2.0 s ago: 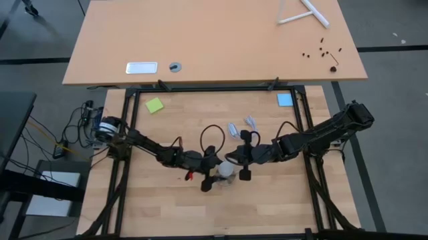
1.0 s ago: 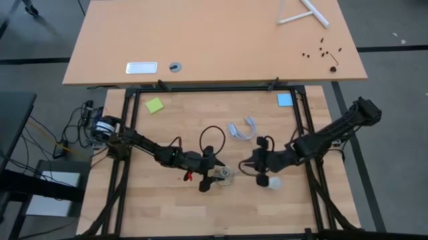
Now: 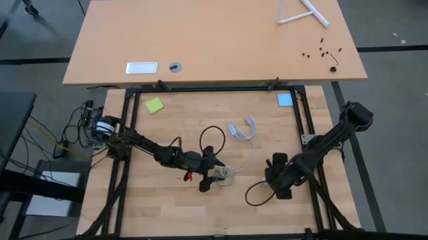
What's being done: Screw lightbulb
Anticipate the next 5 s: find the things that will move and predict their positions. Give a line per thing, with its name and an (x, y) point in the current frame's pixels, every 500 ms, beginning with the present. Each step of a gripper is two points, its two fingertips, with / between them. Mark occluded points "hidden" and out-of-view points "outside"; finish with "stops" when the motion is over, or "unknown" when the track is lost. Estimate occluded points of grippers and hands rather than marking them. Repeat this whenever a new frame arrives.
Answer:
white lightbulb: (273, 183) (272, 183) (272, 183) (272, 183) (272, 183) (271, 179) (264, 168) (254, 158) (251, 158) (248, 157) (246, 156)
robot's left gripper: (225, 166)/(224, 179) (225, 166)/(224, 179) (225, 165)/(224, 179) (224, 165)/(222, 179) (224, 165)/(222, 179) (223, 166)/(221, 180) (214, 160)/(213, 174) (217, 167)/(216, 179) (226, 161)/(225, 174) (230, 155)/(228, 170) (228, 150)/(230, 165)
robot's right gripper: (274, 187)/(273, 171) (277, 187)/(274, 172) (277, 187)/(274, 171) (274, 188)/(272, 172) (275, 186)/(273, 172) (275, 186)/(274, 173) (269, 166)/(268, 153) (258, 164)/(257, 150) (255, 164)/(254, 150) (251, 162)/(249, 147) (247, 160)/(246, 145)

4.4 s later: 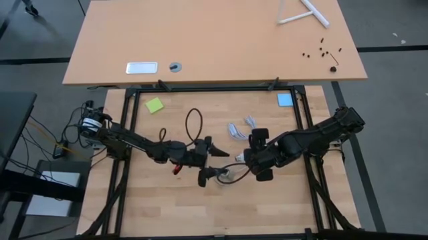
white lightbulb: (248, 157) (246, 156) (245, 156) (243, 156) (243, 157) (240, 156) (230, 154) (217, 152) (213, 144) (212, 142) (210, 140)
robot's left gripper: (229, 155)/(228, 170) (229, 152)/(230, 168) (234, 153)/(235, 169) (235, 153)/(237, 166) (235, 156)/(236, 162) (233, 155)/(234, 161) (223, 154)/(224, 160) (207, 153)/(207, 158) (206, 146)/(206, 151) (205, 141)/(206, 146) (205, 138)/(205, 143)
robot's right gripper: (252, 162)/(250, 148) (247, 160)/(246, 145) (246, 160)/(245, 146) (247, 163)/(245, 148) (247, 164)/(245, 149) (250, 167)/(248, 151) (250, 164)/(249, 149) (244, 170)/(245, 160) (229, 172)/(230, 164) (224, 159)/(224, 152) (221, 158)/(222, 151)

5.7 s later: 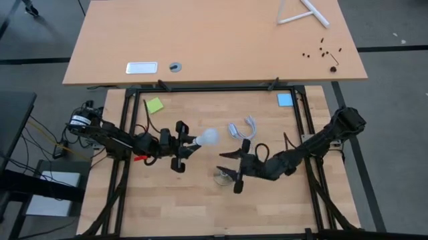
robot's left gripper: (201, 139)/(200, 145) (201, 138)/(200, 144) (202, 139)/(201, 145) (205, 140)/(204, 146) (205, 142)/(204, 148) (205, 143)/(204, 149) (207, 143)/(207, 148) (208, 143)/(207, 148) (207, 142)/(207, 148) (208, 142)/(207, 149) (212, 142)/(211, 153)
robot's right gripper: (217, 166)/(220, 154) (213, 151)/(214, 136) (216, 148)/(215, 132) (211, 151)/(209, 133) (208, 148)/(207, 131) (208, 152)/(206, 134) (208, 149)/(206, 129) (203, 149)/(202, 130) (203, 148)/(202, 131) stops

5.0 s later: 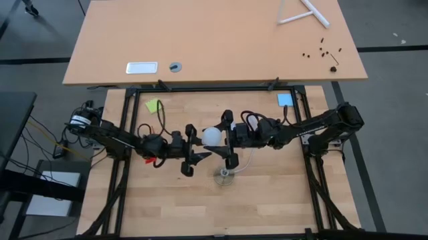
white lightbulb: (211, 137) (215, 140) (222, 157) (224, 161) (224, 165) (222, 164) (222, 160) stops
robot's left gripper: (212, 142)/(211, 153) (213, 140)/(214, 151) (213, 142)/(214, 153) (212, 143)/(214, 153) (212, 143)/(214, 154) (212, 143)/(213, 154) (210, 139)/(213, 149) (211, 137)/(213, 147) (213, 143)/(214, 154) (220, 143)/(222, 151) (223, 144)/(224, 151)
robot's right gripper: (204, 145)/(203, 130) (210, 150)/(210, 136) (218, 165)/(218, 153) (223, 166)/(224, 155) (217, 172)/(219, 162) (216, 170)/(218, 161) (212, 157)/(215, 149) (214, 161)/(216, 153) stops

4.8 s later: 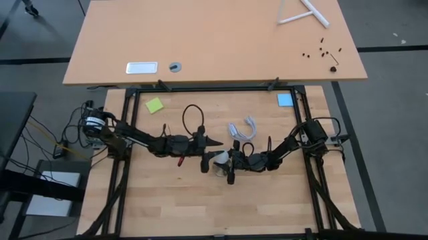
white lightbulb: (221, 157) (222, 159) (222, 159) (222, 159) (223, 161) (223, 161) (226, 163) (227, 165) (228, 166) stops
round lamp socket base: (222, 168) (223, 169) (223, 170) (223, 170) (224, 171) (224, 171) (225, 172) (226, 173) (227, 175) (228, 179) (230, 183)
robot's left gripper: (223, 144)/(224, 151) (223, 145)/(224, 152) (224, 146)/(224, 153) (222, 145)/(222, 152) (221, 149)/(221, 157) (222, 151)/(222, 158) (228, 155)/(228, 162) (232, 157)/(232, 164) stops
robot's right gripper: (214, 162)/(216, 154) (214, 164)/(217, 153) (214, 166)/(217, 152) (214, 166)/(217, 153) (214, 166)/(217, 153) (214, 165)/(217, 153) (214, 166)/(217, 153) (215, 168)/(219, 155) (218, 168)/(222, 155) (222, 173)/(226, 158) (226, 175)/(229, 159)

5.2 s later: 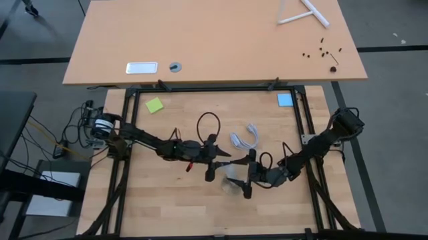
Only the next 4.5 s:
white lightbulb: (229, 170) (230, 165) (238, 163) (242, 162) hidden hidden (251, 161) stops
round lamp socket base: (231, 185) (239, 195) (239, 195) (234, 191) (227, 184) (227, 184) (226, 183) (226, 180) (226, 175) (226, 170)
robot's left gripper: (231, 157)/(231, 164) (230, 159)/(230, 166) (227, 162)/(226, 168) (220, 168)/(220, 168) (220, 166)/(220, 167) (213, 188)/(213, 188) (220, 182)/(220, 182) (222, 174)/(222, 174) (216, 171)/(216, 171) (218, 165)/(218, 171)
robot's right gripper: (227, 178)/(230, 161) (232, 181)/(234, 165) (247, 196)/(247, 188) (240, 188)/(240, 187) (228, 164)/(228, 163) (237, 186)/(237, 185) (233, 186)/(233, 186) (225, 174)/(225, 174) (230, 170)/(230, 168) (250, 165)/(247, 153)

